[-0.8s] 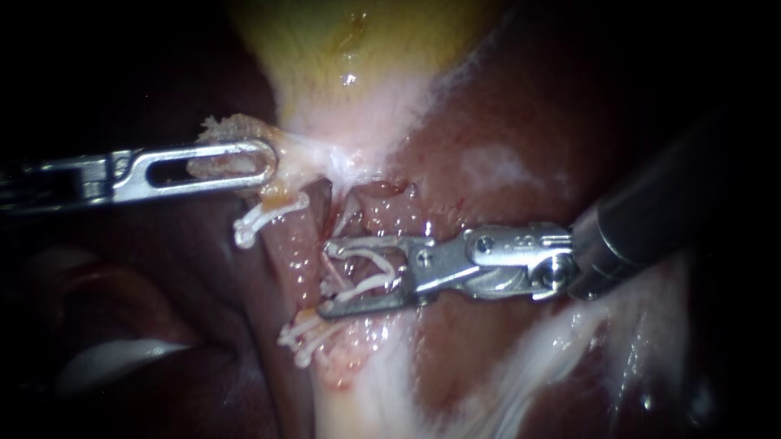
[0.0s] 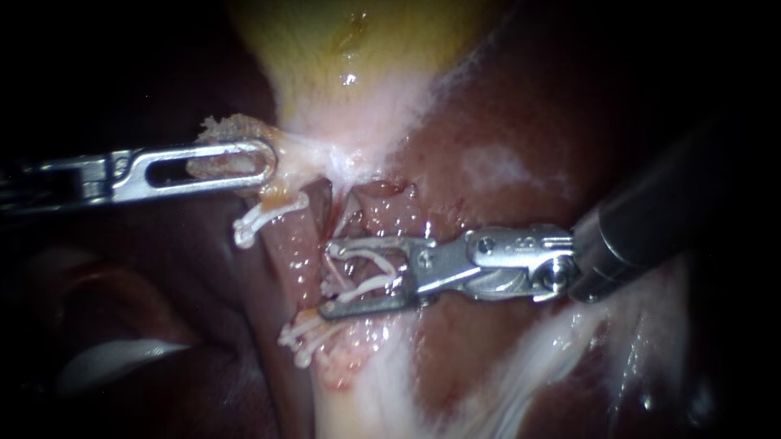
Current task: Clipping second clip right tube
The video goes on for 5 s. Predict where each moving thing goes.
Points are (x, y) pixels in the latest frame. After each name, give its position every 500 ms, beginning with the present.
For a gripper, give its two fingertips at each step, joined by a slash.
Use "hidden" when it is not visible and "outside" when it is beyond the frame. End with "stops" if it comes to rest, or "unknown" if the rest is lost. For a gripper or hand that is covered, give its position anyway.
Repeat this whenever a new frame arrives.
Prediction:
white surgical clip: (367, 271) (375, 269) (383, 267) (390, 266) (394, 265) (387, 267) (370, 267) (359, 268) (361, 273) (361, 287) (360, 299)
thin reddish tube: (332, 238) (339, 238) (346, 238) (351, 237) (356, 236) (355, 236) (357, 238) (359, 238) (361, 239) (358, 241) (355, 243)
right gripper: (330, 246)/(321, 312) (339, 245)/(333, 310) (348, 244)/(344, 308) (354, 242)/(352, 305) (363, 239)/(358, 303) (362, 239)/(347, 300) (339, 243)/(330, 303) (326, 246)/(320, 305) (328, 252)/(320, 310) (323, 265)/(322, 327) (317, 275)/(322, 341)

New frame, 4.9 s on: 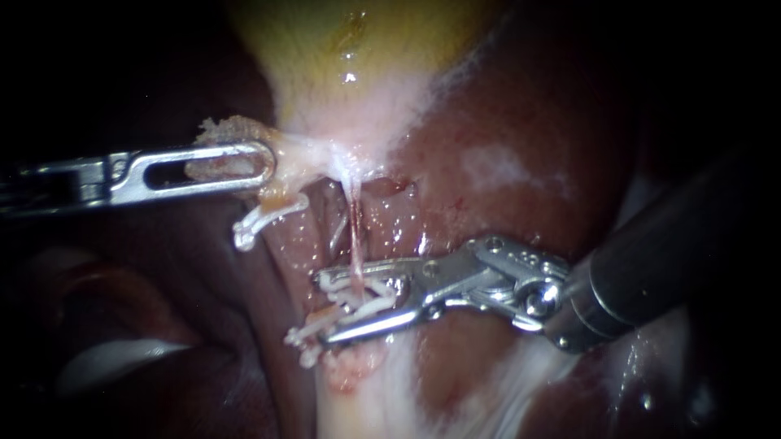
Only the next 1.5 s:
right gripper: (317, 276)/(322, 343) (316, 274)/(320, 335) (306, 287)/(308, 312) (309, 290)/(310, 305)

